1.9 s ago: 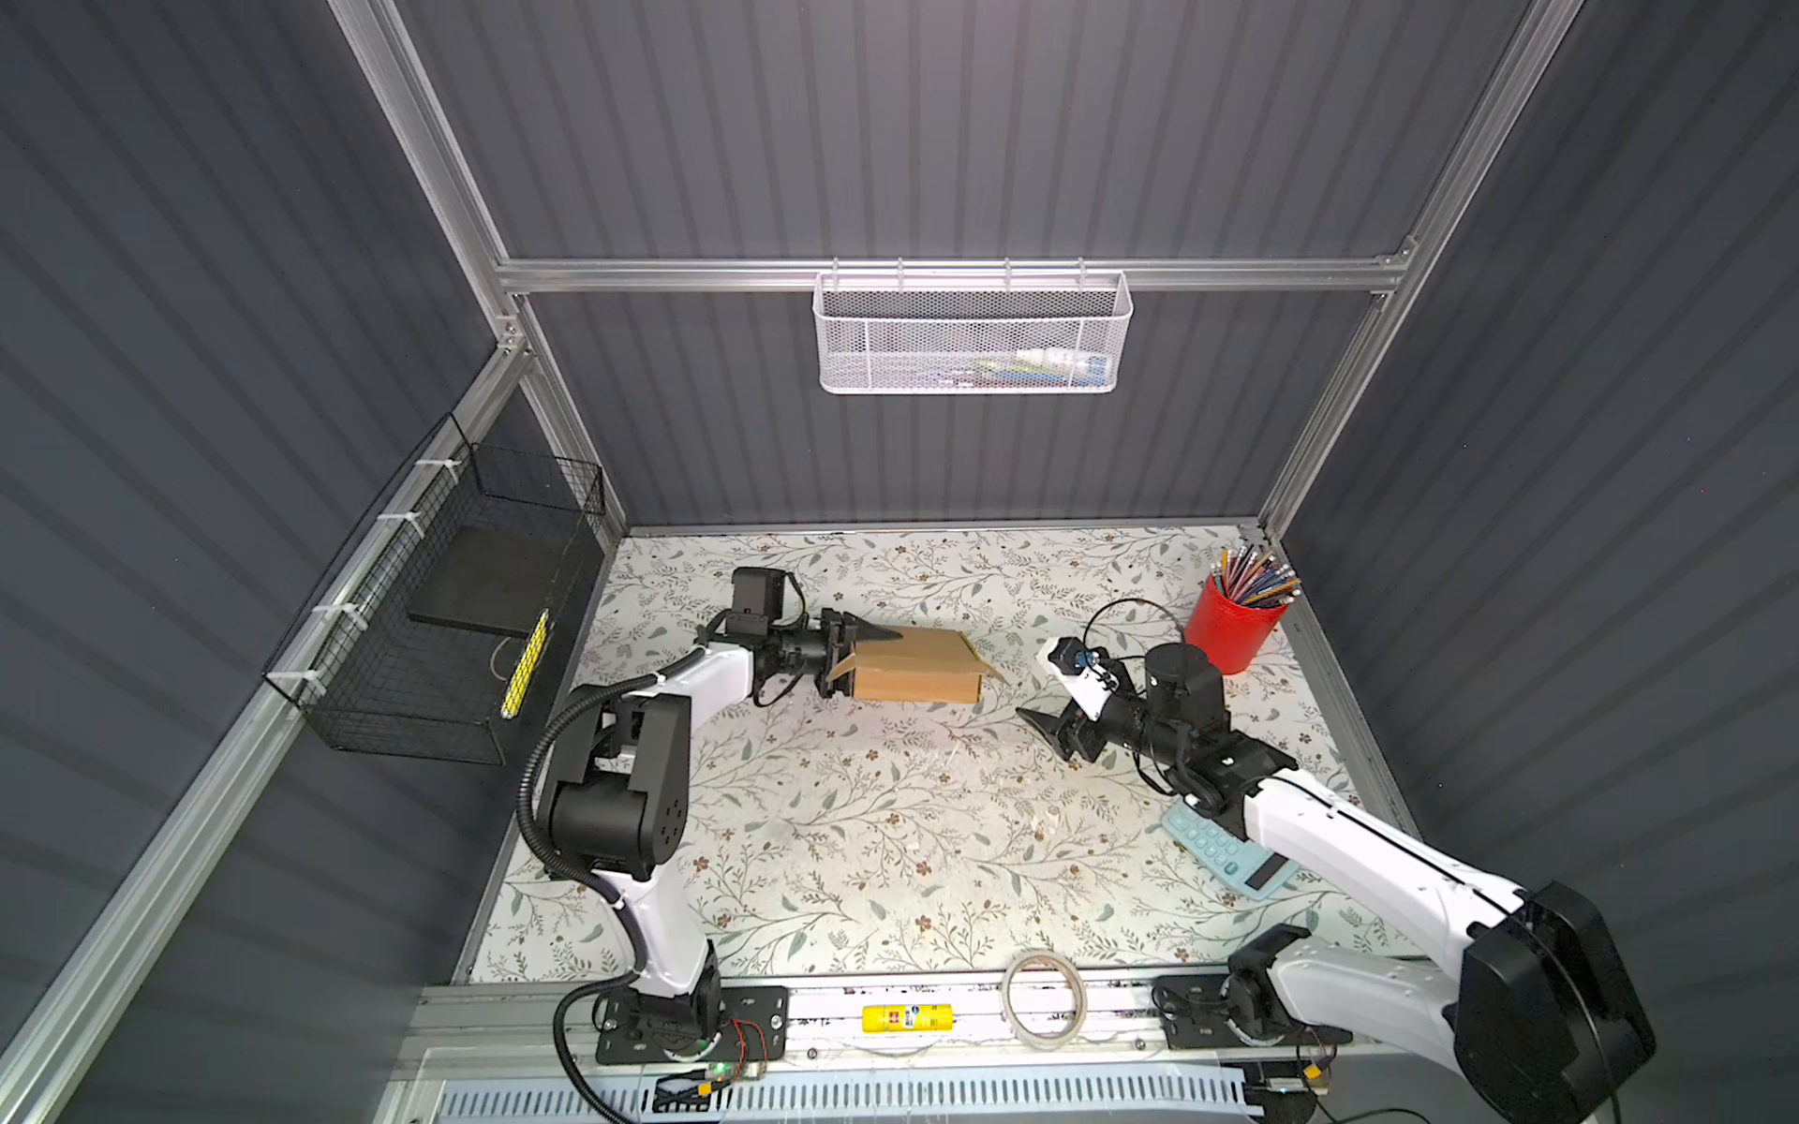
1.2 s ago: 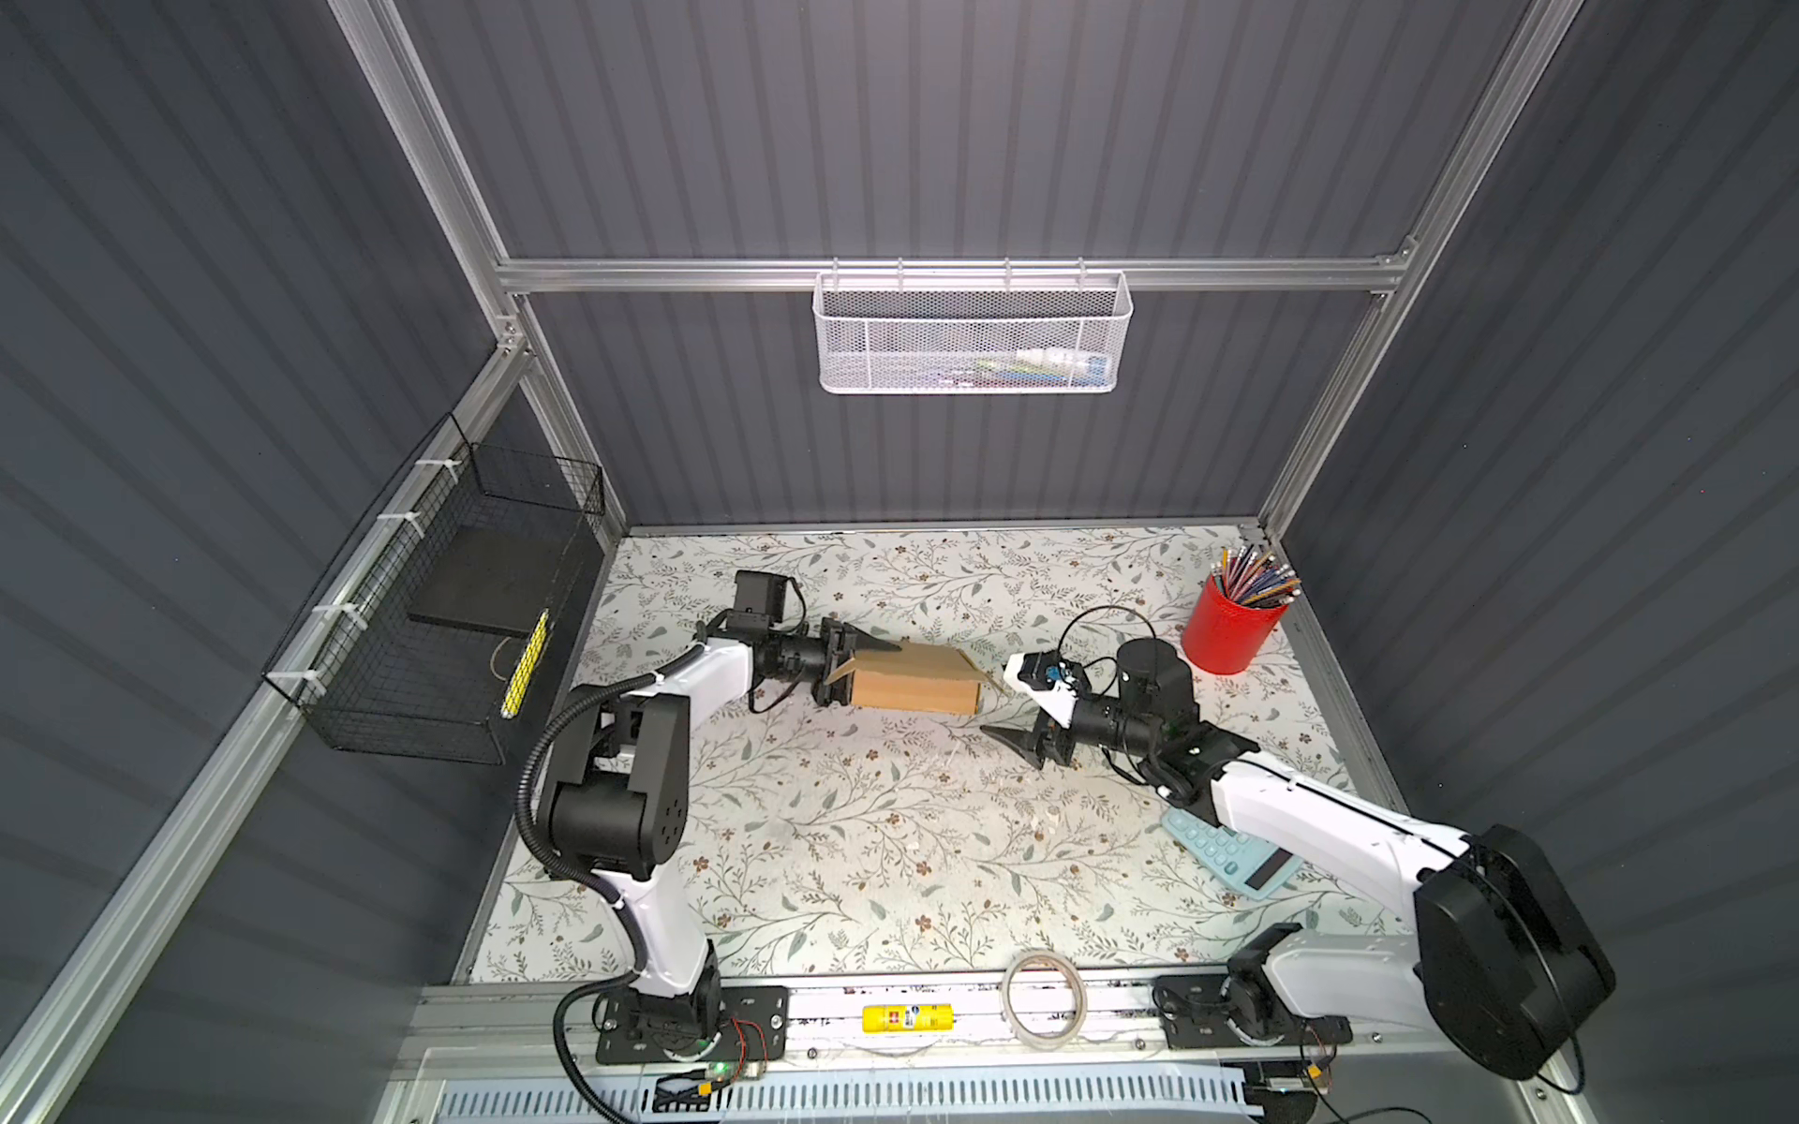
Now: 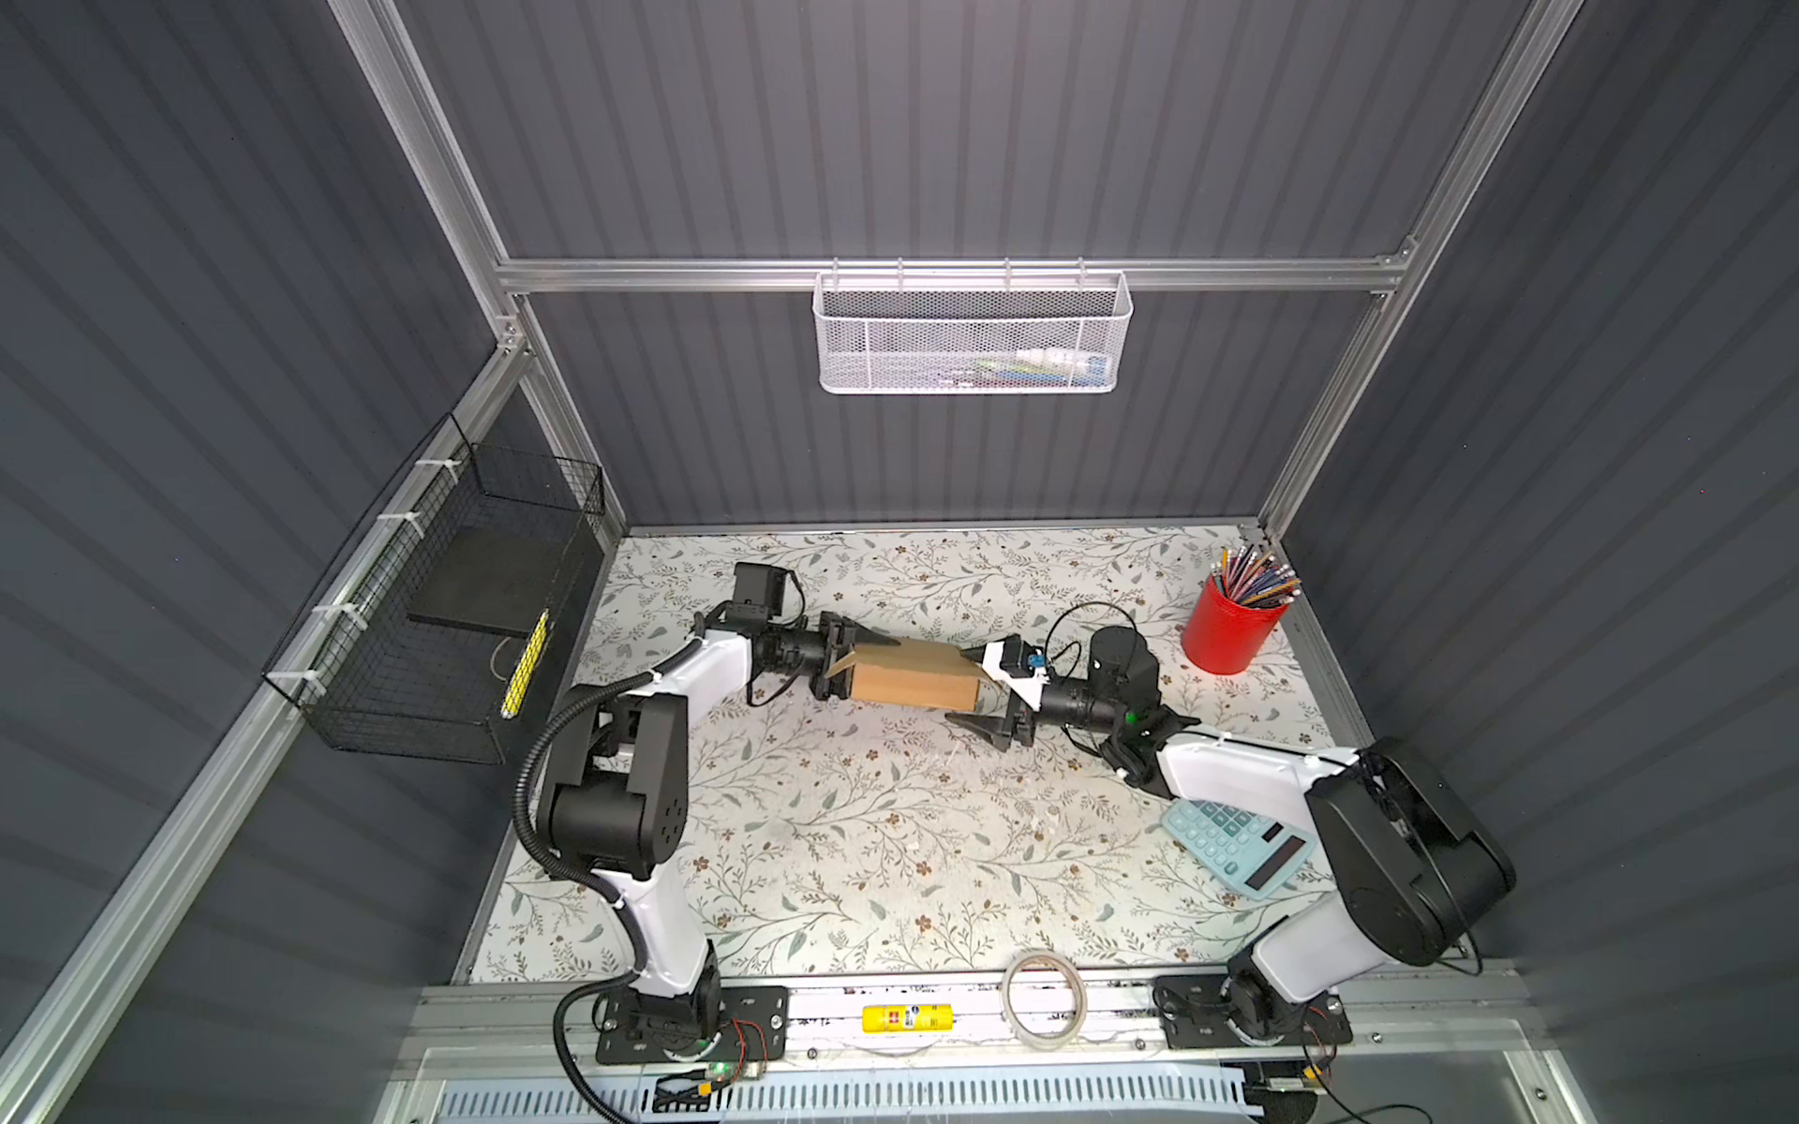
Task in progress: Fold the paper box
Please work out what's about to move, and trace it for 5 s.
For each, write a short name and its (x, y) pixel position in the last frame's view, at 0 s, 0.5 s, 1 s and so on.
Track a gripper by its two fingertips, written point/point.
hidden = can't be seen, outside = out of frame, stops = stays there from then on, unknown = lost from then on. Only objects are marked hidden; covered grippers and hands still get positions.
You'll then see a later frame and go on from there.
brown cardboard box: (914, 674) (916, 674) (914, 674) (911, 672) (911, 672) (911, 672) (911, 672) (914, 669) (930, 677) (947, 711) (949, 737)
robot's left gripper: (893, 679)/(900, 644) (899, 680)/(905, 646) (897, 678)/(904, 645) (897, 676)/(903, 642) (895, 675)/(901, 642) (895, 675)/(901, 642) (895, 675)/(901, 640) (890, 669)/(898, 626) (861, 661)/(868, 615) (822, 620)/(836, 581) (797, 642)/(823, 619)
robot's right gripper: (947, 717)/(959, 658) (932, 717)/(944, 660) (924, 707)/(940, 655) (923, 707)/(941, 652) (926, 700)/(943, 651) (927, 698)/(941, 655) (928, 698)/(940, 658) (931, 697)/(943, 659) (946, 705)/(959, 667) (969, 742)/(980, 702) (978, 763)/(988, 722)

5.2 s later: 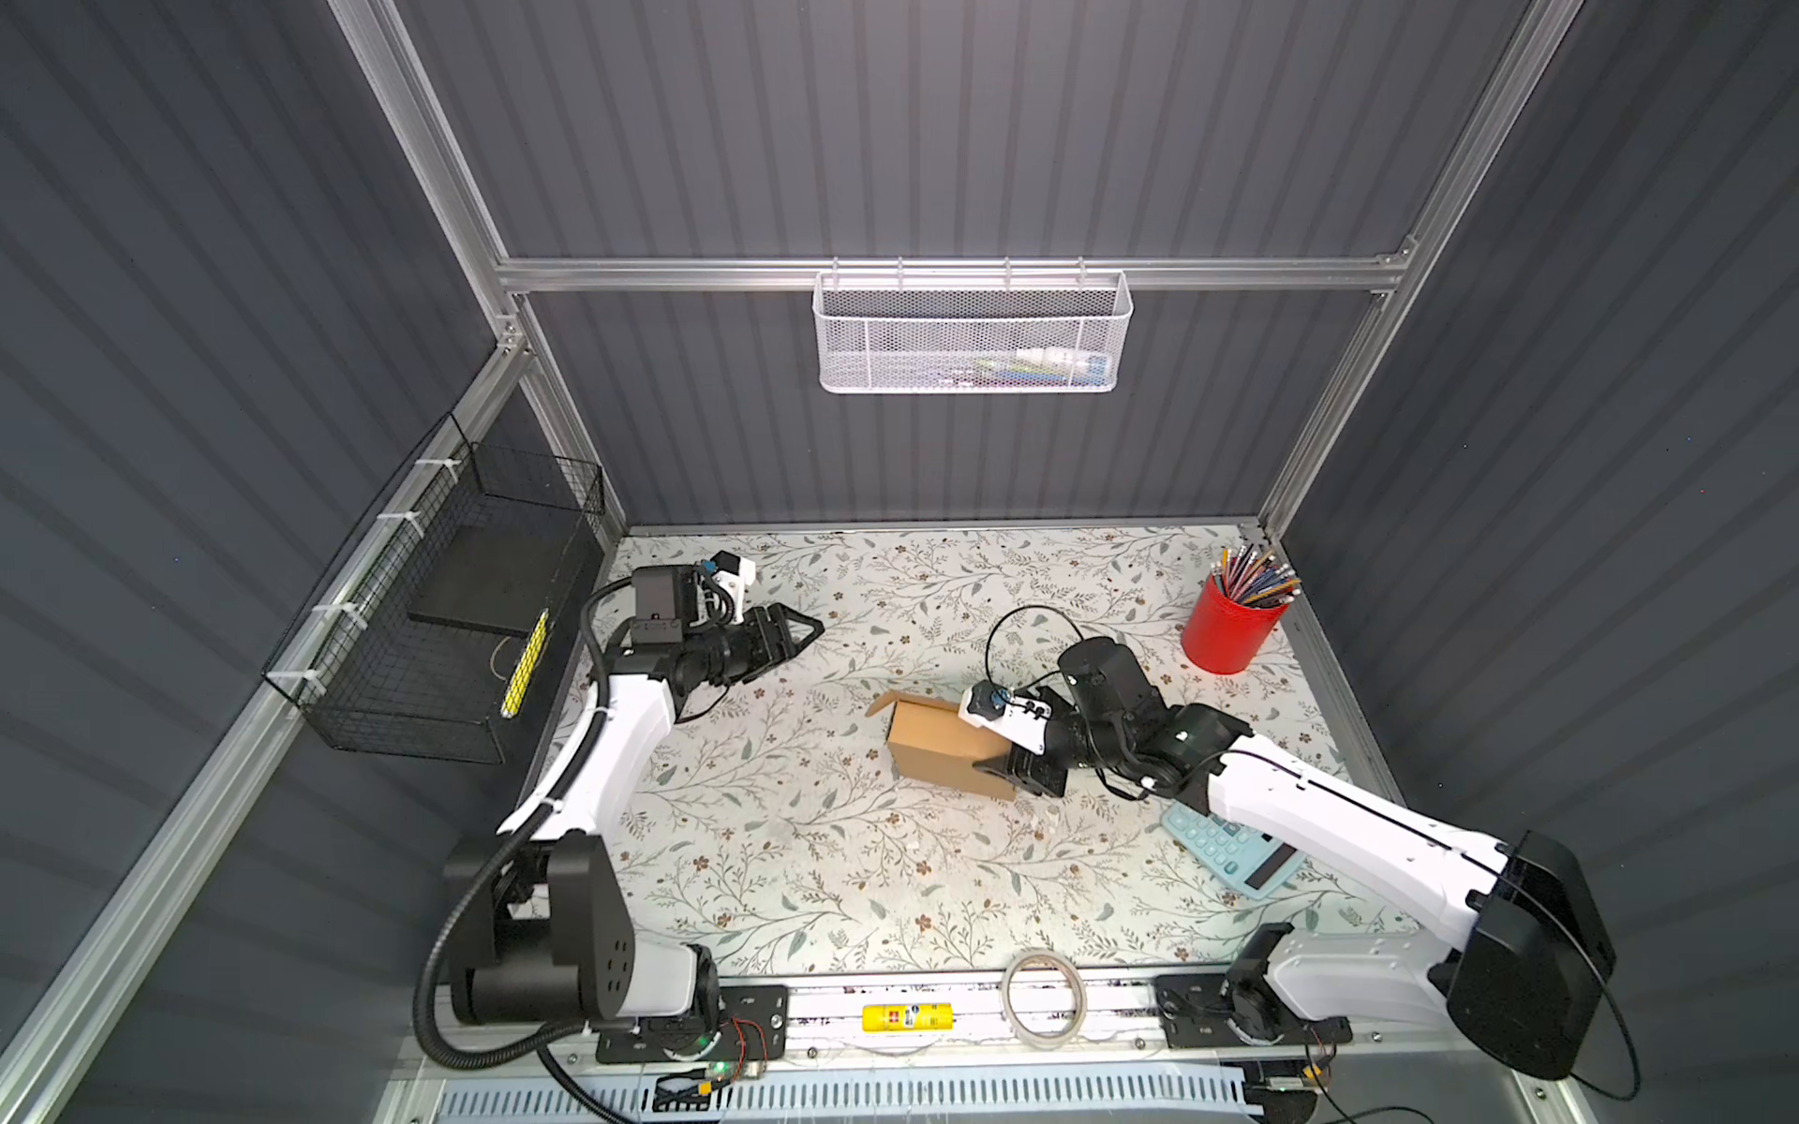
robot's left gripper: (793, 644)/(821, 628) (806, 671)/(834, 666) (834, 710)/(864, 713) (856, 718)/(882, 723) (872, 729)/(890, 733) (874, 722)/(887, 726) stops

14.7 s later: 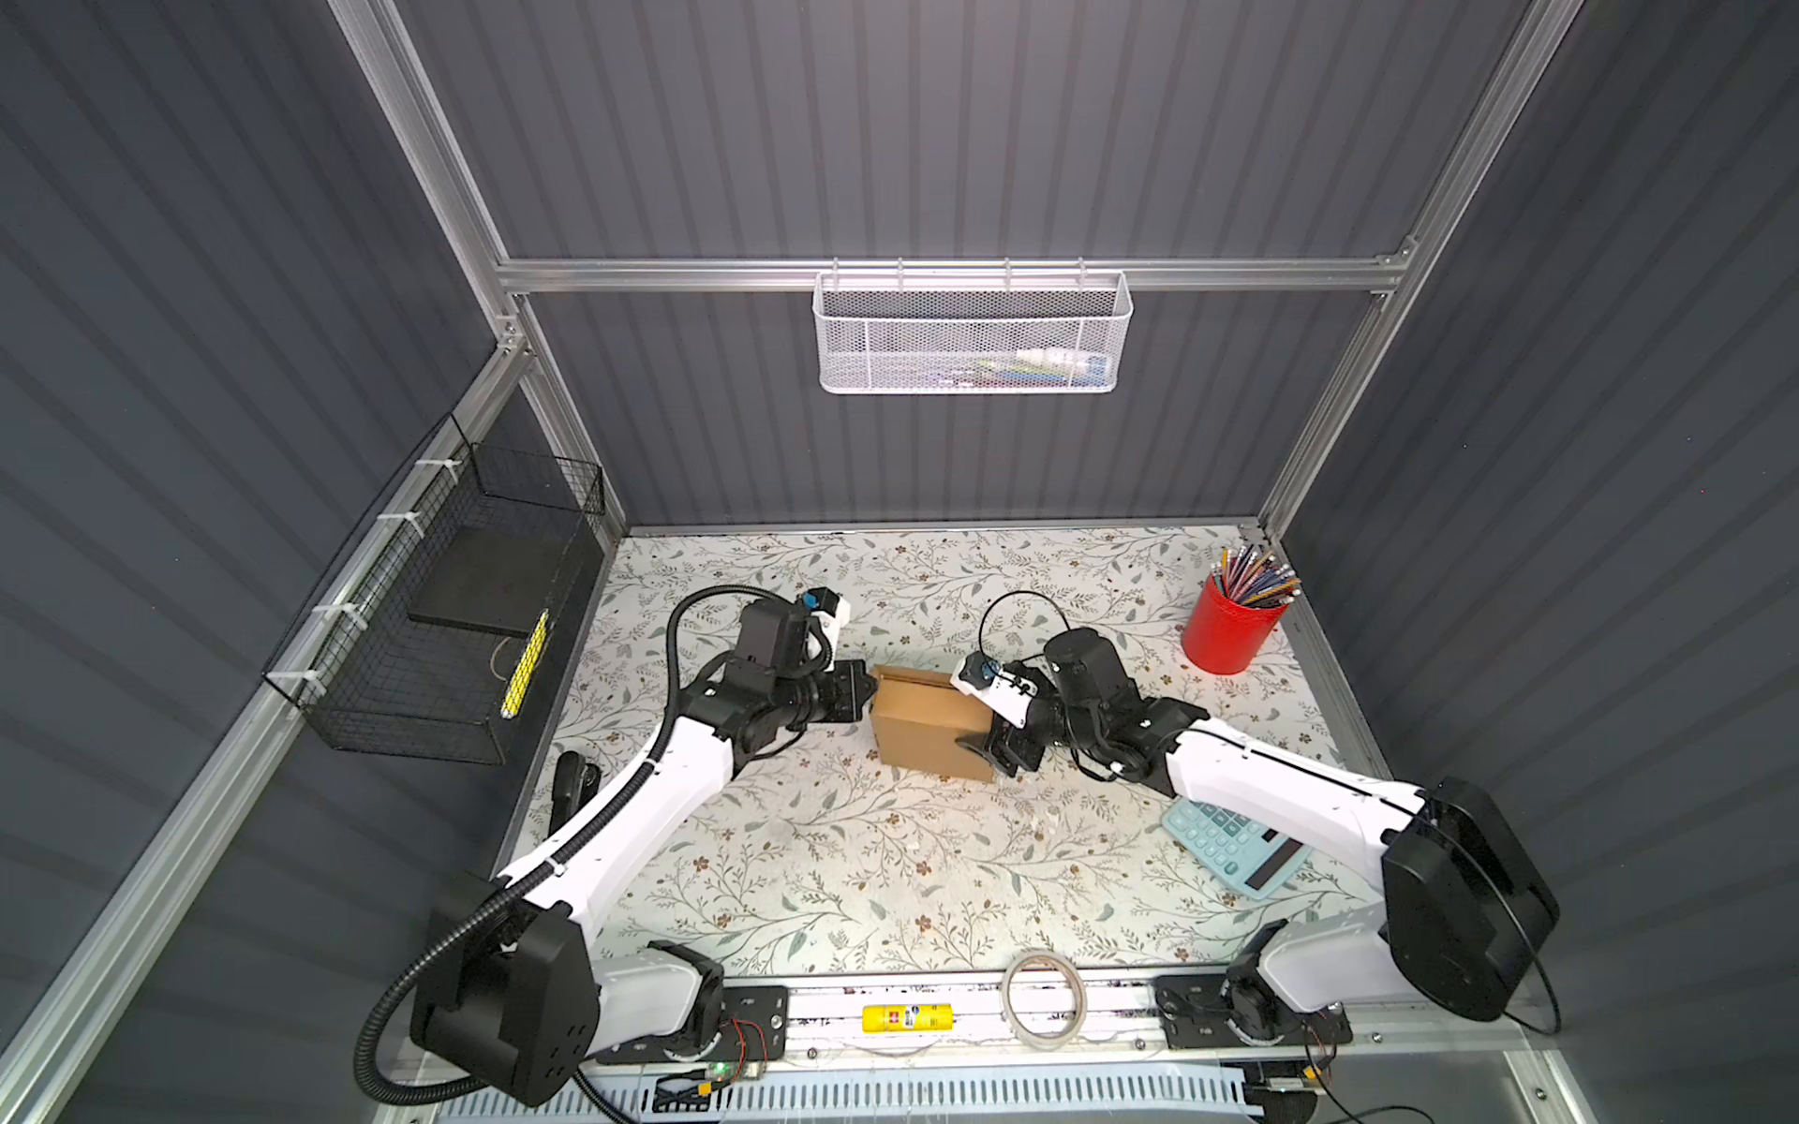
robot's right gripper: (957, 738)/(978, 688) (962, 738)/(984, 684) (983, 742)/(1009, 687) (1016, 711)/(1041, 682) (1009, 721)/(1027, 706) (1000, 712)/(1012, 704) (1001, 710)/(1008, 704) (997, 708)/(1000, 706) (994, 707)/(996, 706) stops

